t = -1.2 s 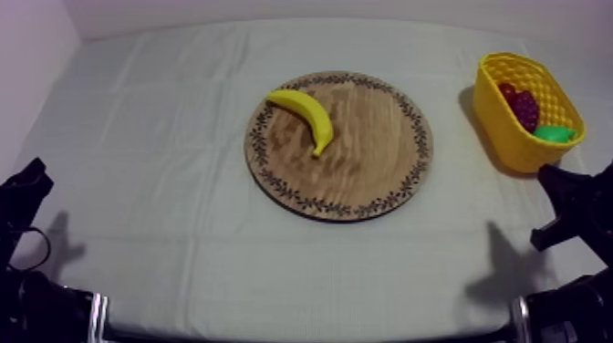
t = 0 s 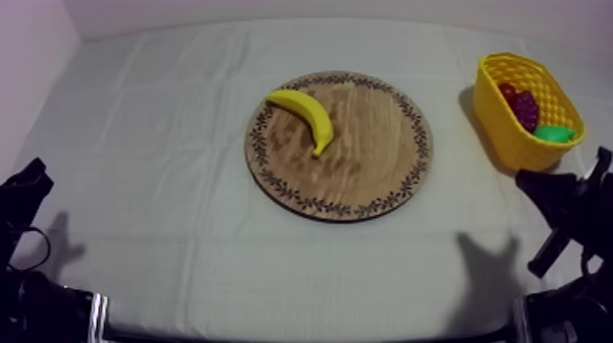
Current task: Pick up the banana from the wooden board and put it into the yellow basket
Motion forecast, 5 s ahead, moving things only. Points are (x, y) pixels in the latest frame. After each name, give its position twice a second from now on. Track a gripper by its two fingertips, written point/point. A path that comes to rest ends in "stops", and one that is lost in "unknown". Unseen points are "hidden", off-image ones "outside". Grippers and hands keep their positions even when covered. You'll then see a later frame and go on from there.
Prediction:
yellow banana: (309, 114) (309, 114) (309, 114) (309, 114) (309, 114) (309, 114) (309, 114) (309, 114) (309, 114) (313, 108) (319, 98)
robot's right gripper: (521, 174)/(521, 174) (531, 101)/(531, 101) outside (403, 6)/(403, 6) (327, 24)/(330, 21) (301, 59)/(342, 12) (302, 92)/(342, 45) (286, 114)/(323, 73) (283, 118)/(318, 81) (298, 110)/(311, 96) (304, 90)/(317, 77)

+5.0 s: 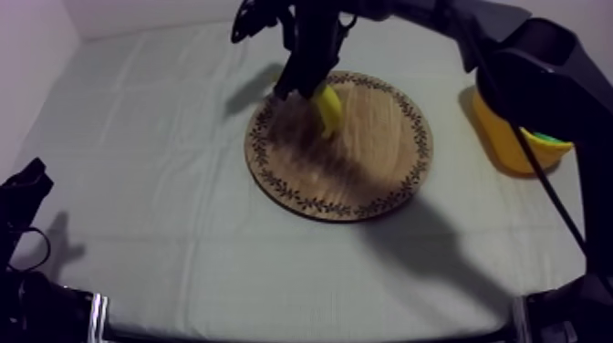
yellow banana: (319, 98) (354, 40) (429, 29) (503, 17) (545, 27) (566, 52) (539, 92) (522, 103) stops
robot's right gripper: (304, 90)/(317, 77) (338, 34)/(354, 20) outside outside (555, 12)/(571, 7) (555, 43)/(571, 38) (527, 80)/(543, 75) (507, 92)/(549, 79) (519, 71)/(563, 57) (554, 55)/(566, 53) (547, 113)/(548, 113)

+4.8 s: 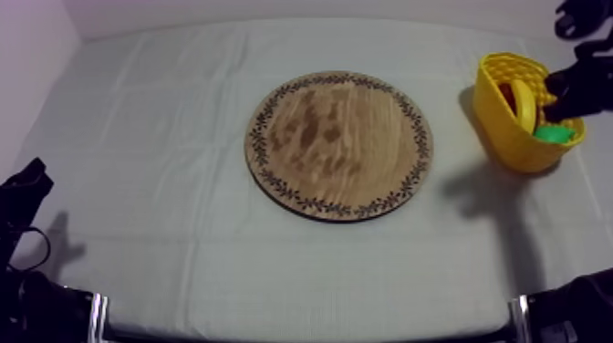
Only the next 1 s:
robot's right gripper: (553, 81)/(555, 80) (537, 158)/(538, 158) (547, 174)/(547, 174)

